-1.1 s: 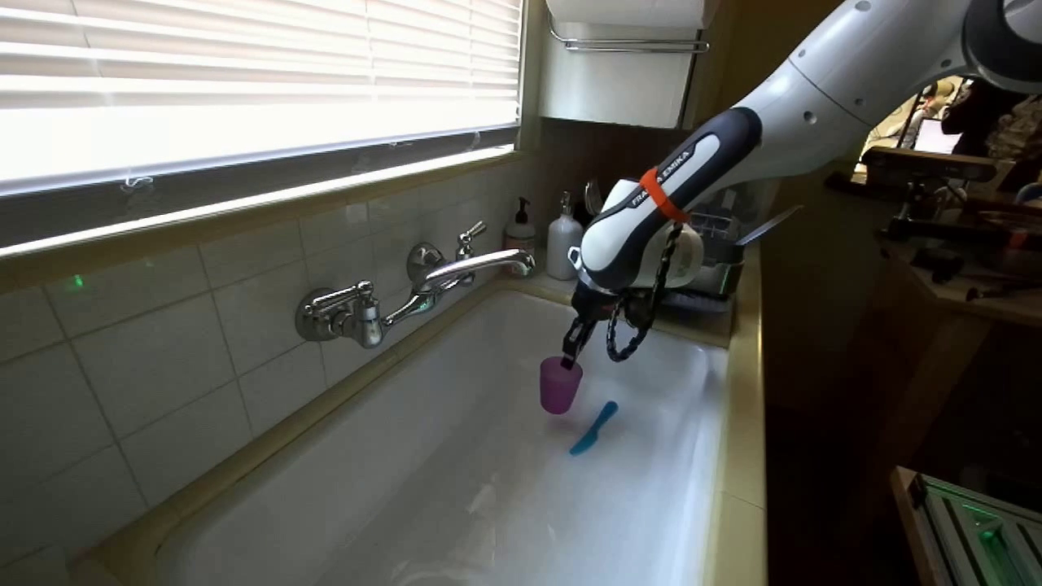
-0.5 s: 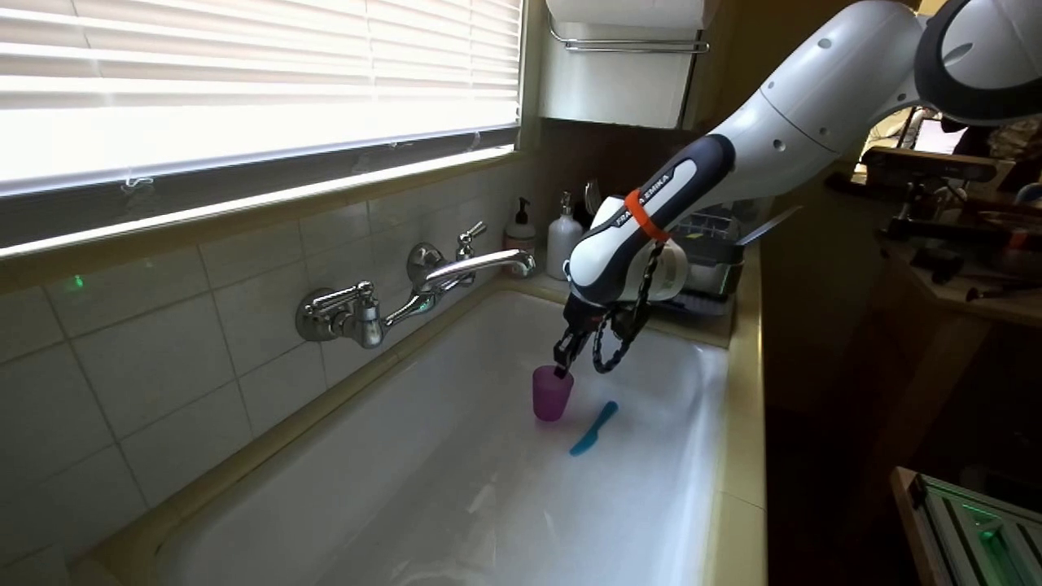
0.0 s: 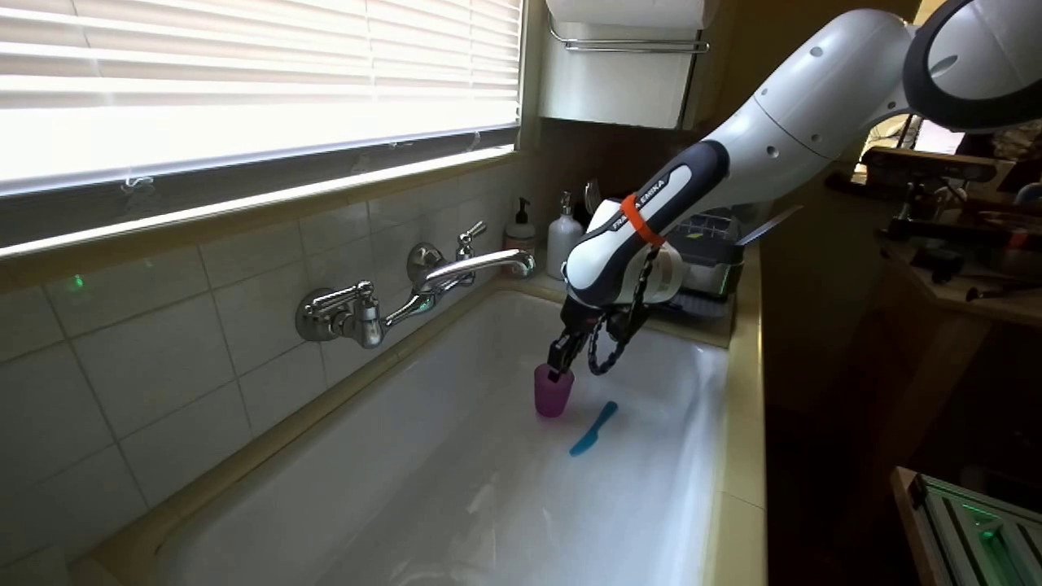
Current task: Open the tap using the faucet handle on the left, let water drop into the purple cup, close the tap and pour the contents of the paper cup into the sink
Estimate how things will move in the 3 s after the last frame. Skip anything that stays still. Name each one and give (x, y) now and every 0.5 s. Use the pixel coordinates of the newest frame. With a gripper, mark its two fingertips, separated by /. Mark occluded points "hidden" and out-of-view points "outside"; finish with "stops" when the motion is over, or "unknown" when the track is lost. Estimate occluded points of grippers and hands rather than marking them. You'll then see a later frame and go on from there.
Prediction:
gripper: (562, 373)/(554, 380) (562, 361)/(543, 378) (557, 360)/(537, 377) (554, 348)/(531, 364) (565, 333)/(543, 350) (588, 309)/(568, 328) (609, 293)/(591, 313)

